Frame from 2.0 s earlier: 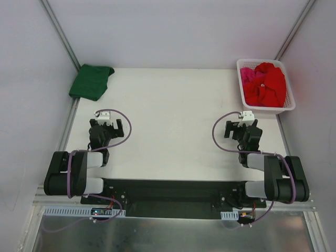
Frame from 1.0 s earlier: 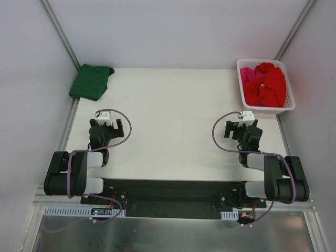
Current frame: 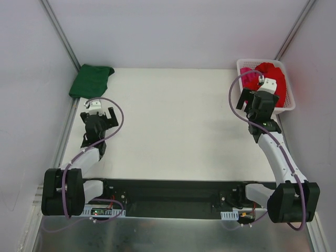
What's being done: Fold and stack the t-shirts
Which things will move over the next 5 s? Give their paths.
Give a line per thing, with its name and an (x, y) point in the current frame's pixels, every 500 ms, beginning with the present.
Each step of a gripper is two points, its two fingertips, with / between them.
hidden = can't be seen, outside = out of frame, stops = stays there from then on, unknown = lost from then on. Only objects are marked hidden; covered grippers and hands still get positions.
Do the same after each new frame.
red t-shirt: (266, 87) (266, 87) (266, 87) (266, 87) (266, 87) (266, 87) (266, 87) (265, 87) (264, 87) (246, 96) (216, 122)
robot's left gripper: (95, 117)/(113, 114) (103, 115)/(120, 109) (111, 122)/(126, 116) (114, 121)/(129, 116) (114, 121)/(129, 116) (117, 120)/(131, 117) (117, 120)/(132, 116) (117, 120)/(132, 116) (126, 120)/(140, 119) (134, 120)/(148, 120) (138, 120)/(152, 121)
robot's right gripper: (243, 100)/(263, 104) (252, 87)/(272, 92) (260, 90)/(279, 95) (256, 90)/(274, 96) (257, 91)/(273, 96) (258, 97)/(268, 100) (263, 99)/(263, 99) (269, 94)/(269, 94) (257, 80)/(257, 80) (229, 72)/(229, 72) (209, 86)/(209, 86)

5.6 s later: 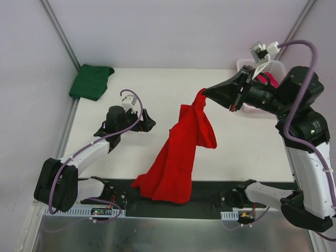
red t-shirt: (177, 156) (179, 151) (181, 150) (181, 151) (181, 151) (187, 129) (184, 118) (177, 120) (174, 117) (173, 111) (168, 99)
robot's left gripper: (141, 120)/(155, 122) (144, 120)/(158, 123) (149, 141)/(161, 146) (152, 163)/(163, 169) (153, 171)/(153, 171) (160, 141)/(160, 141) (147, 128)/(147, 128) (138, 126)/(139, 126) (137, 126)/(137, 126) (134, 120)/(135, 120) (125, 101)/(125, 101)
robot's right gripper: (203, 90)/(203, 90) (203, 93)/(203, 93) (209, 90)/(209, 90) (211, 92)/(211, 92) (212, 95)/(212, 95) (224, 83)/(224, 83) (235, 80)/(235, 80) (229, 84)/(229, 84) (229, 79)/(229, 79) (228, 75)/(228, 75) (227, 56)/(227, 56)

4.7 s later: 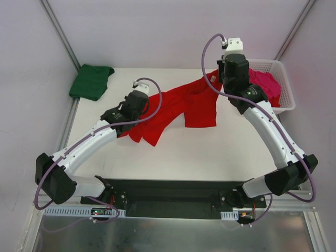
red t-shirt: (173, 108) (165, 102) (165, 122) (169, 131) (172, 132) stops
robot's left gripper: (131, 110)/(131, 110) (125, 99)/(125, 99) (134, 124)/(134, 124) (138, 137)/(139, 137) (141, 143)/(141, 143) stops
robot's right gripper: (227, 69)/(227, 69) (224, 57)/(224, 57) (209, 115)/(209, 115) (215, 134)/(216, 133) (212, 138)/(229, 136) (210, 123)/(224, 124) (203, 106)/(213, 110) (202, 99)/(213, 102) (203, 104)/(214, 107) (200, 106)/(210, 109) (202, 108)/(203, 109)

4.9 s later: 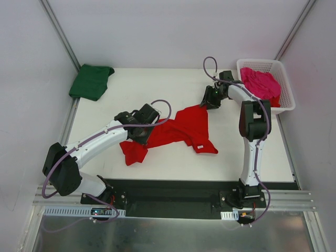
red t-shirt: (172, 132) (173, 132) (180, 130) (190, 127) (194, 127) stops
robot's left gripper: (142, 141)/(142, 141) (142, 141)/(142, 142) (146, 136)/(146, 136) (138, 131)/(152, 141) (134, 135)/(149, 145) (130, 134)/(147, 141) (133, 137)/(148, 138) (135, 132)/(150, 131) (132, 133)/(144, 132) (130, 132)/(140, 130) (135, 130)/(142, 127)
robot's right gripper: (201, 107)/(205, 109) (204, 111)/(204, 111) (218, 101)/(218, 101) (236, 98)/(236, 98) (242, 95)/(242, 95) (247, 94)/(247, 94) (246, 94)/(246, 94) (244, 95)/(244, 95) stops

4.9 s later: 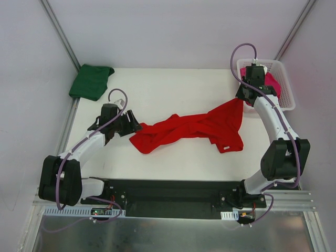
robot's left gripper: (134, 130)/(142, 127) (136, 132)/(142, 130) (135, 133)/(142, 130) (136, 133)/(140, 132) (138, 133)/(139, 133) (136, 133)/(140, 132) (134, 132)/(138, 131) (135, 131)/(139, 129) (137, 128)/(140, 127) (140, 128)/(140, 128) (136, 118)/(136, 118)

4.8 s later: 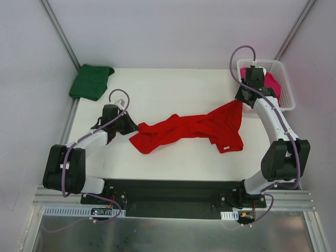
red t-shirt: (196, 127) (195, 127) (193, 126) (195, 124) (207, 139) (218, 171) (182, 152) (218, 169) (185, 147) (199, 130) (196, 166)
robot's left gripper: (139, 127)/(139, 127) (132, 111)/(133, 111) (124, 109)/(124, 109) (109, 105)/(110, 105) (91, 116)/(91, 116) (76, 132)/(77, 133) (93, 114)/(93, 114) (54, 146)/(55, 146) (95, 94)/(95, 94) (58, 116)/(58, 116) (41, 135)/(42, 136)
robot's right gripper: (241, 97)/(241, 97) (252, 92)/(252, 92) (265, 95)/(265, 95) (272, 89)/(272, 89) (290, 109)/(290, 109) (311, 133)/(311, 133) (274, 93)/(274, 93) outside (279, 76)/(279, 76) (333, 113)/(333, 113) outside

